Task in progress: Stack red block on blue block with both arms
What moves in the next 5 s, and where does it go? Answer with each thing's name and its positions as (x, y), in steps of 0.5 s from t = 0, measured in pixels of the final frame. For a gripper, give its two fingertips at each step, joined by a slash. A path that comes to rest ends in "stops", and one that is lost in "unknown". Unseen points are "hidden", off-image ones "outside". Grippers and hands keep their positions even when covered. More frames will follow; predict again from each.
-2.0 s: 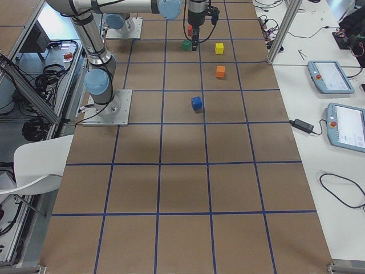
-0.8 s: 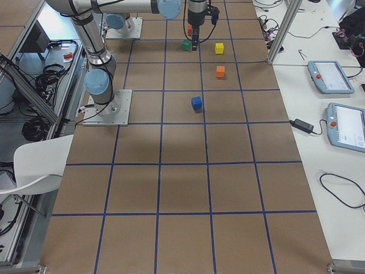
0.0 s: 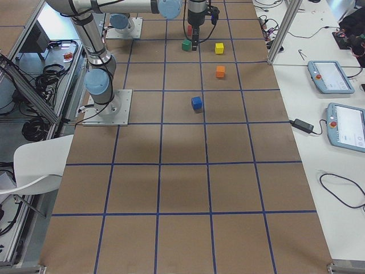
red block: (192, 30) hidden hidden hidden hidden (202, 54) (201, 56) stops
left gripper: (193, 33)/(193, 28) (194, 32)/(194, 27) (195, 31)/(195, 26) (197, 37)/(197, 32) (199, 45)/(199, 41) (201, 53)/(201, 49) (201, 58)/(201, 53) (200, 55)/(200, 50) (196, 38)/(196, 33) outside outside
right gripper: (194, 50)/(194, 46) (194, 50)/(194, 46) (194, 50)/(194, 46) (195, 50)/(195, 46) (195, 50)/(195, 46) (195, 50)/(195, 46) (195, 50)/(195, 45) (195, 50)/(195, 45) (195, 52)/(195, 47) (198, 57)/(199, 52) (200, 58)/(200, 53)

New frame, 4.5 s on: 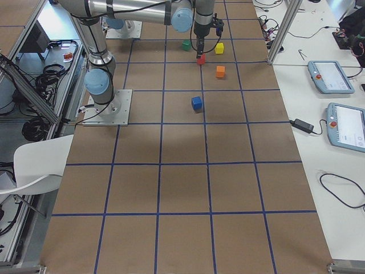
red block: (201, 59) (201, 59) (201, 59) (201, 59) (201, 59) (201, 59) (202, 57) (206, 53) (204, 68) (201, 82) (199, 87)
right gripper: (198, 58)/(199, 53) (200, 58)/(200, 53) (201, 59)/(201, 54) (202, 60)/(202, 54) (202, 61)/(202, 56) (202, 61)/(202, 56) (203, 60)/(203, 55) (206, 56)/(206, 51) (205, 71)/(205, 66) (204, 85)/(203, 80) (202, 90)/(201, 85)

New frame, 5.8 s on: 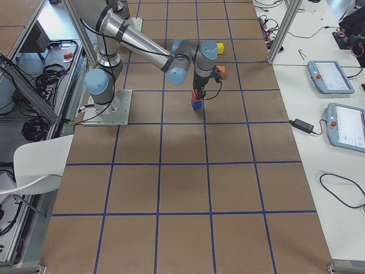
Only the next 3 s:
right gripper: (199, 99)/(197, 93) (200, 100)/(198, 95) (200, 102)/(198, 94) (203, 97)/(201, 90) (202, 86)/(201, 79) (199, 72)/(198, 66) (195, 58)/(195, 53)

